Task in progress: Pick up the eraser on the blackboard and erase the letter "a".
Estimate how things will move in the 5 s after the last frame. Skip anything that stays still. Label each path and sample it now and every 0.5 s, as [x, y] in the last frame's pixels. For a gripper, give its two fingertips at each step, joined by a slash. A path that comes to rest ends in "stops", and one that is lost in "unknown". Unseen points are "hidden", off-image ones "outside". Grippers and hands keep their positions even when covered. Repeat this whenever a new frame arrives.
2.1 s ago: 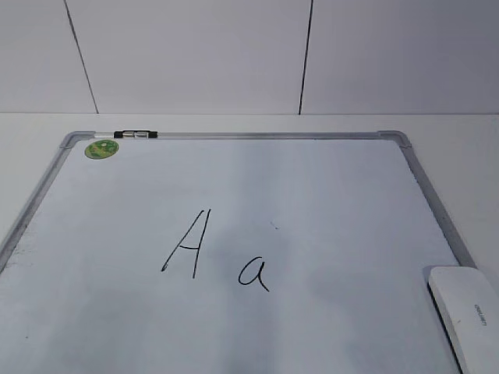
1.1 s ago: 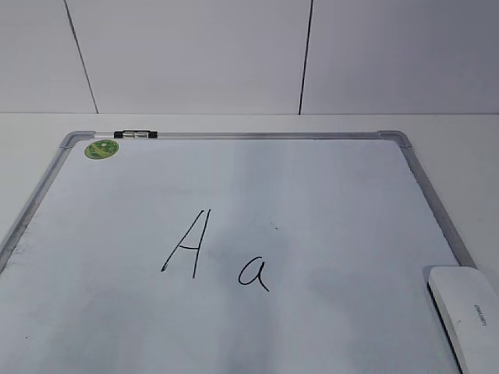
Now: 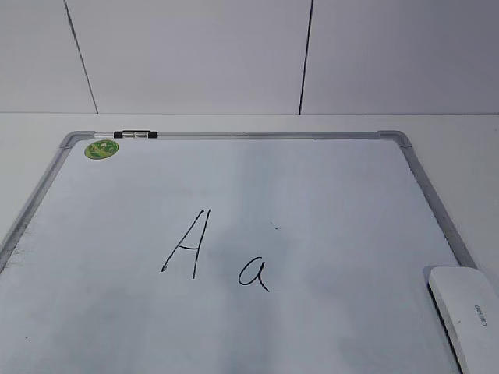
right gripper: outside outside outside outside outside [497, 325]/[497, 319] [477, 335]/[497, 329] [461, 328]/[497, 322] [456, 325]/[497, 319] [451, 323]/[497, 316] [449, 331]/[497, 325]

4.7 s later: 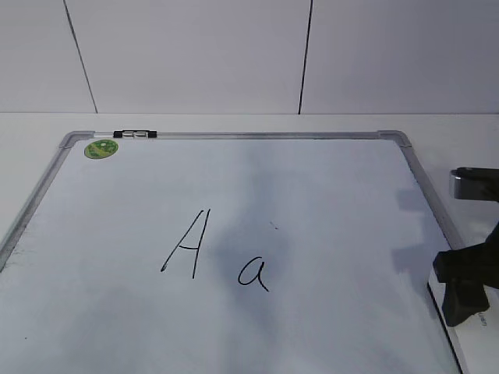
white rectangular eraser: [477, 323] [477, 323] [477, 323] [477, 323] [477, 323] [477, 323] [480, 322] [487, 322] [485, 296] [482, 288] [481, 289]
right gripper: [450, 326]/[497, 319] [448, 335]/[497, 329] [448, 337]/[497, 331] [448, 338]/[497, 332] [448, 339]/[497, 332] [448, 339]/[497, 332] [449, 336]/[497, 329] [459, 337]/[497, 330] [460, 305]/[497, 298] [457, 297]/[497, 290] [456, 297]/[497, 290]

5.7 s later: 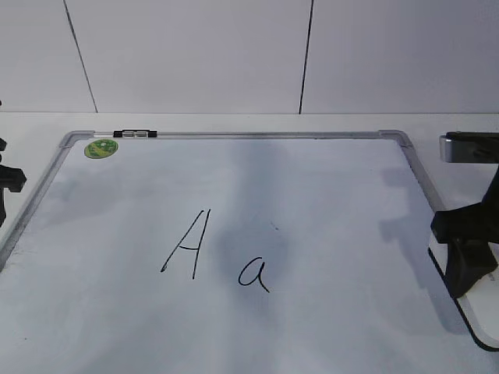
white rectangular eraser: [479, 290] [477, 293] [477, 293] [477, 293] [477, 293] [475, 289] [452, 269] [384, 250] [339, 258] [323, 266] [316, 270]
left gripper: [0, 227]/[0, 226] [4, 238]/[0, 236] [5, 238]/[1, 236] [9, 246]/[3, 245] stops
right gripper: [455, 298]/[497, 291] [453, 302]/[497, 293] [453, 302]/[497, 293] [453, 302]/[497, 293] [453, 302]/[497, 293] [450, 298]/[497, 289] [427, 280]/[487, 266] [357, 261]/[417, 238] [313, 271]/[369, 245] [298, 279]/[351, 252] [291, 283]/[344, 257]

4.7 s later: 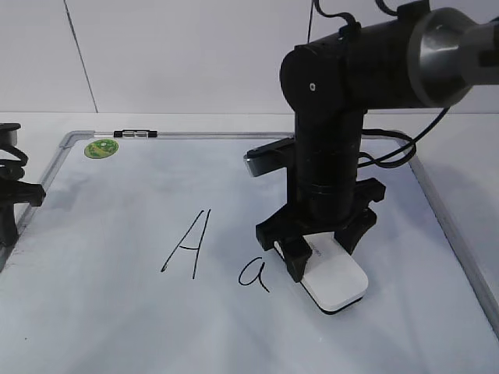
white rectangular eraser: [322, 268] [313, 271] [307, 273] [295, 284] [284, 293] [293, 287] [296, 284] [278, 291] [270, 289] [274, 284] [288, 261]
right gripper: [297, 282]/[350, 255] [288, 284]/[340, 258] [283, 287]/[334, 260] [270, 299]/[320, 268] [259, 309]/[310, 275] [268, 302]/[319, 270] [271, 299]/[322, 267] [252, 306]/[304, 272] [245, 304]/[296, 269] [249, 299]/[300, 266] [263, 276]/[314, 246]

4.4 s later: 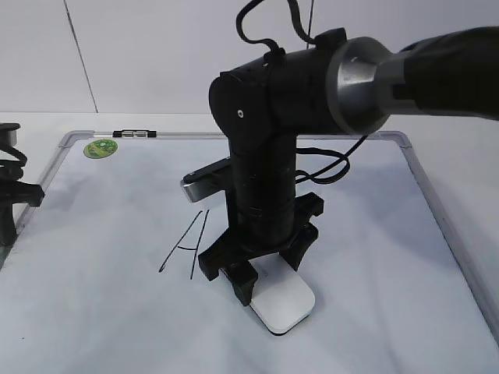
white rectangular eraser: [271, 290] [284, 267] [298, 245] [321, 184] [385, 124] [458, 139] [454, 169] [447, 199] [435, 222] [430, 204] [428, 191]
right gripper: [246, 305]/[296, 271] [259, 282]/[310, 251] [272, 259]/[324, 231] [293, 196]/[351, 170] [353, 131]/[422, 114] [423, 144]/[496, 135] [422, 174]/[491, 167] [418, 203]/[483, 199] [409, 228]/[469, 224] [404, 209]/[462, 205] [401, 194]/[459, 191]

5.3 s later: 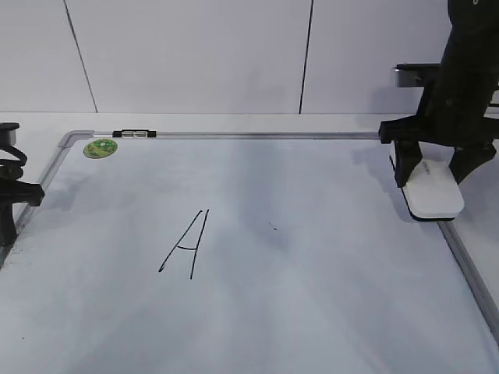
white rectangular eraser: [427, 184] [423, 195] [418, 207] [419, 210] stops
right gripper: [400, 187]/[458, 184] [397, 199]/[453, 196] [393, 211]/[448, 209] [393, 218]/[448, 213] stops

